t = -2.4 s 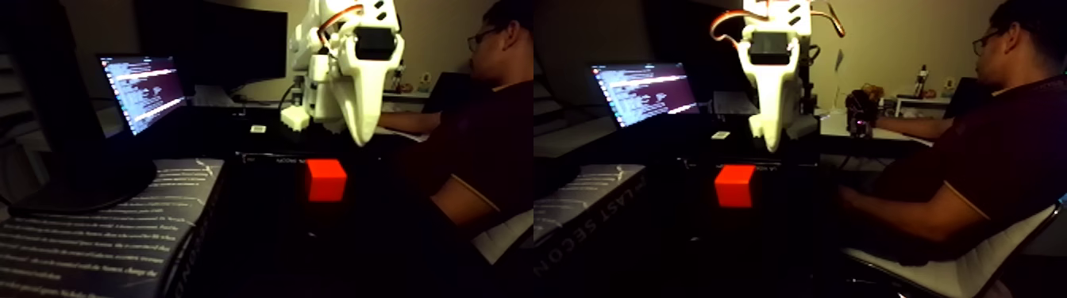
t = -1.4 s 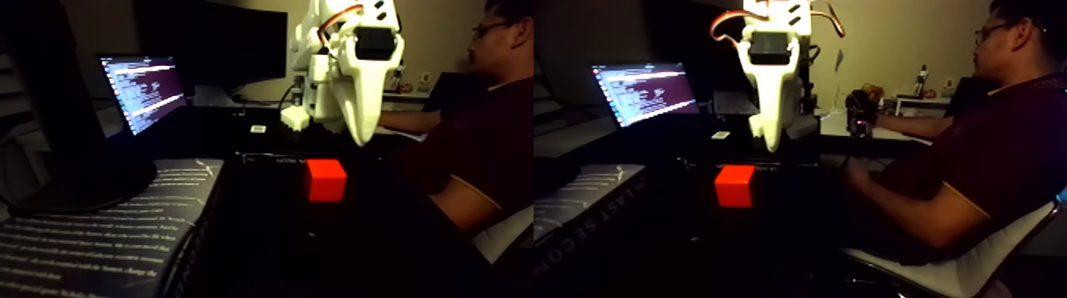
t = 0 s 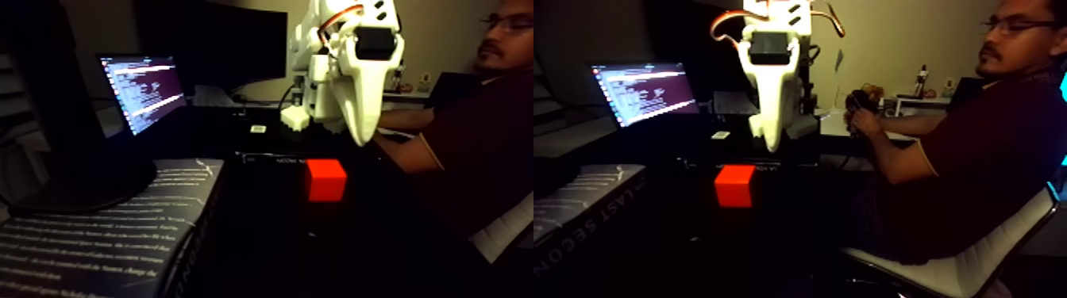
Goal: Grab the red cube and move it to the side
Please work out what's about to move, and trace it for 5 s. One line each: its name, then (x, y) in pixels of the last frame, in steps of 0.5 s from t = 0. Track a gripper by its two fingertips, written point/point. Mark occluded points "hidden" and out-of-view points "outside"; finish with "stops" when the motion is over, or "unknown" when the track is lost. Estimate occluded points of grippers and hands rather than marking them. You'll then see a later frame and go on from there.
white robot gripper: (358, 142)/(365, 145) (358, 140)/(365, 142) (354, 128)/(361, 128) (336, 116)/(344, 114) (324, 120)/(333, 118) (315, 133)/(339, 137) (308, 145)/(358, 154) (302, 152)/(380, 157) (299, 167)/(375, 175) (298, 177)/(375, 188) (297, 178)/(354, 187)

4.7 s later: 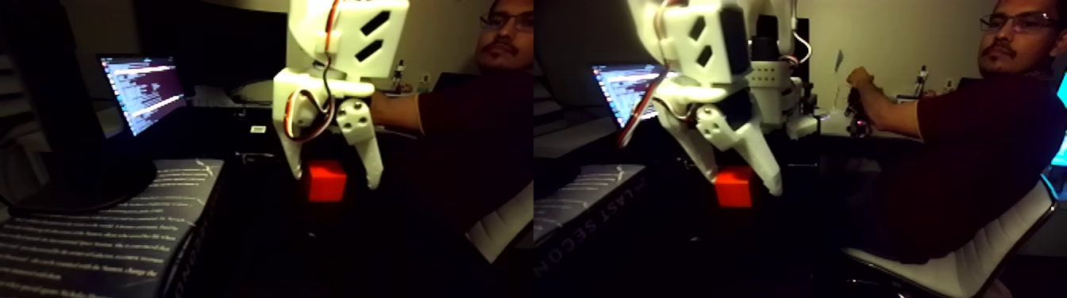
red cube: (327, 180) (315, 183) (315, 180) (308, 149) (256, 90) (165, 94) (179, 124) (177, 147) (163, 163) (153, 173) (146, 179)
white robot gripper: (298, 178)/(377, 190) (297, 178)/(338, 185) (297, 173)/(340, 181) (292, 144)/(335, 160) (250, 97)/(285, 115) (165, 105)/(175, 112) (180, 132)/(185, 140) (179, 153)/(177, 163) (165, 170)/(157, 183) (158, 176)/(145, 190) (179, 160)/(152, 190)

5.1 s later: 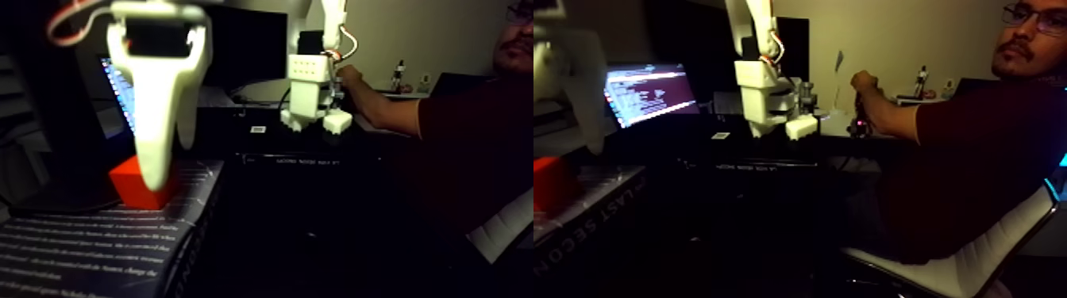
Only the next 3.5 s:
white robot gripper: (183, 156)/(153, 190) (267, 134)/(256, 150) (350, 112)/(358, 110) (355, 130)/(360, 133) (348, 143)/(352, 148) stops

